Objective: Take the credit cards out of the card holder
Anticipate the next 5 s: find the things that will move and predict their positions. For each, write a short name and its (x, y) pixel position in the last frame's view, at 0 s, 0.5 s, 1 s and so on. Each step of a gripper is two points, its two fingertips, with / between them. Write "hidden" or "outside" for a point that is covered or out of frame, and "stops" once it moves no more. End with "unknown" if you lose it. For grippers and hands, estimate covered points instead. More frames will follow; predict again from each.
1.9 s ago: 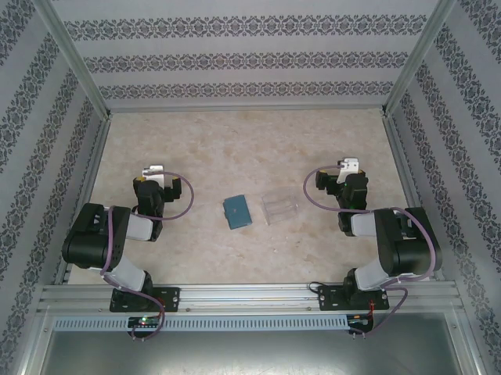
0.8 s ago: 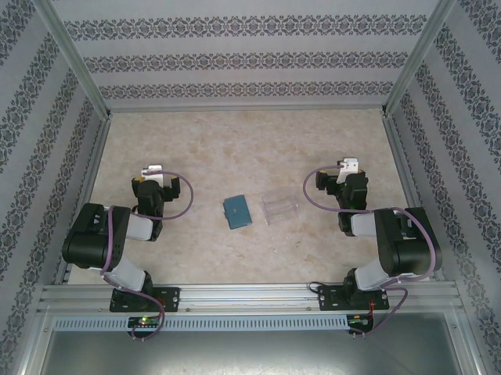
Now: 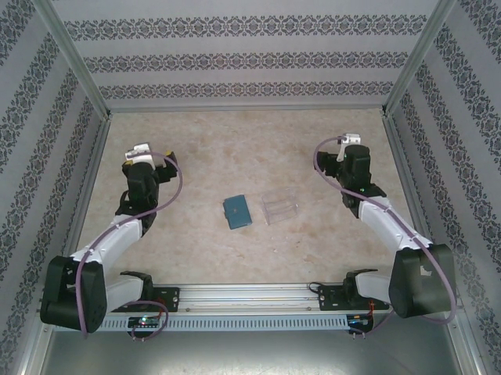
clear plastic card stand: (279, 206) (279, 206) (279, 206) (279, 207) (279, 207) (279, 207) (278, 206) (273, 192) (266, 176) (261, 167) (261, 167)
robot's left gripper: (138, 160)/(167, 154) (181, 174)/(207, 169) (192, 183)/(217, 178) (192, 183)/(217, 178) (192, 183)/(217, 178) (192, 183)/(217, 178) (192, 183)/(217, 178) (191, 186)/(216, 180) stops
robot's right gripper: (321, 153)/(346, 155) (295, 181)/(304, 180) (290, 187)/(296, 186) (289, 189)/(294, 188) (288, 189)/(293, 188) (286, 194)/(291, 192) (288, 194)/(290, 193) (291, 185)/(292, 185) (279, 162)/(279, 162) (276, 161)/(276, 161) (274, 161)/(278, 161)

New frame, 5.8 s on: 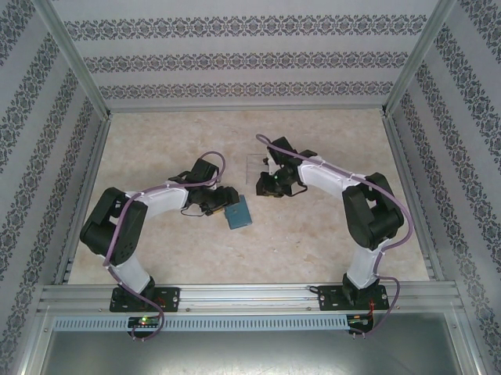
robot's left gripper: (223, 208)/(237, 202) (227, 208)/(238, 204) (230, 207)/(239, 203) (231, 206)/(239, 203) (232, 203)/(240, 201) (227, 206)/(240, 206) (236, 210)/(244, 210) (235, 211)/(244, 211) (234, 211)/(242, 212) (237, 211)/(239, 211) (236, 207)/(236, 207)
robot's right gripper: (259, 194)/(265, 194) (254, 205)/(259, 206) (247, 203)/(252, 206) (248, 205)/(253, 207) (250, 206)/(252, 207) stops

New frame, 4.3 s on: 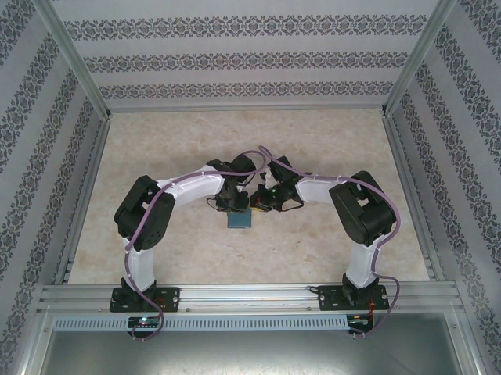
robot's left gripper: (235, 211)/(239, 212) (237, 210)/(238, 211) (234, 206)/(234, 206) (229, 209)/(229, 209) (224, 211)/(224, 211) (220, 210)/(220, 210) (217, 211)/(217, 211) (216, 212)/(216, 212) (215, 213)/(215, 213) stops
robot's right gripper: (250, 207)/(250, 207) (250, 207)/(251, 208) (254, 208)/(257, 209) (248, 202)/(266, 204) (238, 205)/(261, 205) (236, 206)/(261, 206) (232, 210)/(257, 210) (231, 211)/(257, 211) (233, 212)/(258, 211) (236, 206)/(258, 206) (252, 204)/(261, 204)

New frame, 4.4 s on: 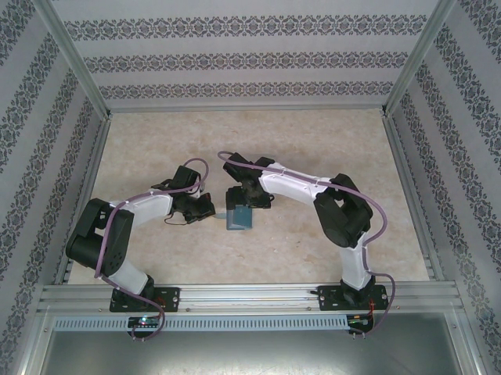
robot's left gripper: (213, 214)/(213, 214) (212, 214)/(212, 214) (210, 212)/(212, 211) (221, 194)/(225, 193) (230, 207)/(234, 206) (227, 212)/(231, 212) (226, 214)/(229, 213) (230, 210)/(232, 209) (235, 212)/(237, 211) stops
robot's right gripper: (234, 207)/(258, 206) (248, 203)/(260, 204) (256, 207)/(258, 208) (257, 207)/(259, 208) (256, 207)/(263, 208) (264, 215)/(286, 212) (264, 211)/(287, 207) (257, 200)/(272, 202) (243, 202)/(251, 204) (256, 211)/(261, 213) (256, 206)/(260, 207)

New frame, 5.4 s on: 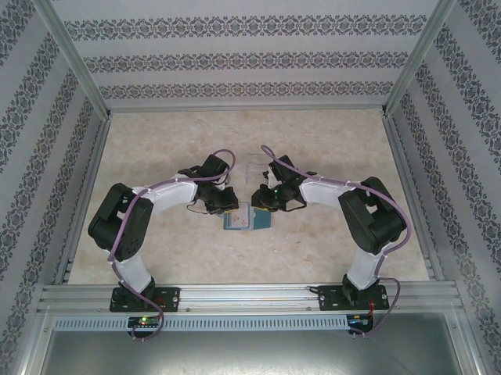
white and pink credit card: (240, 215) (240, 215) (240, 215) (241, 214) (243, 214) (243, 214) (243, 214) (243, 214) (246, 214) (252, 212) (261, 206)
robot's right gripper: (252, 206)/(257, 207) (247, 213)/(253, 215) (246, 214)/(253, 216) (248, 214)/(253, 216) (249, 213)/(253, 214) (252, 209)/(257, 211) (249, 209)/(253, 211) (248, 211)/(251, 212) (249, 211)/(250, 211) (259, 210)/(259, 210) (267, 200)/(267, 200)

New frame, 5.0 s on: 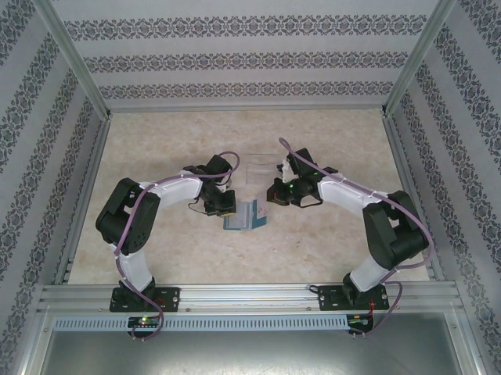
white and pink credit card: (261, 206) (275, 180) (268, 169) (263, 162) (263, 168) (261, 171) (260, 173) (259, 174) (259, 175) (259, 175) hidden
robot's left gripper: (231, 213)/(232, 213) (229, 210)/(232, 210) (220, 205)/(225, 204) (209, 205)/(213, 203) (209, 206)/(214, 204) (209, 207)/(213, 205) (209, 207)/(214, 205) (210, 207)/(214, 205) (210, 207)/(214, 205) (211, 205)/(215, 204) (219, 199)/(223, 198)
robot's right gripper: (267, 200)/(268, 200) (279, 173)/(279, 173) (272, 161)/(272, 161) (266, 159)/(266, 159) (263, 165)/(263, 165) (261, 172)/(261, 168) (260, 162)/(261, 154) (259, 168)/(260, 158) (259, 173)/(260, 161) (252, 159)/(259, 148) (238, 178)/(244, 178)

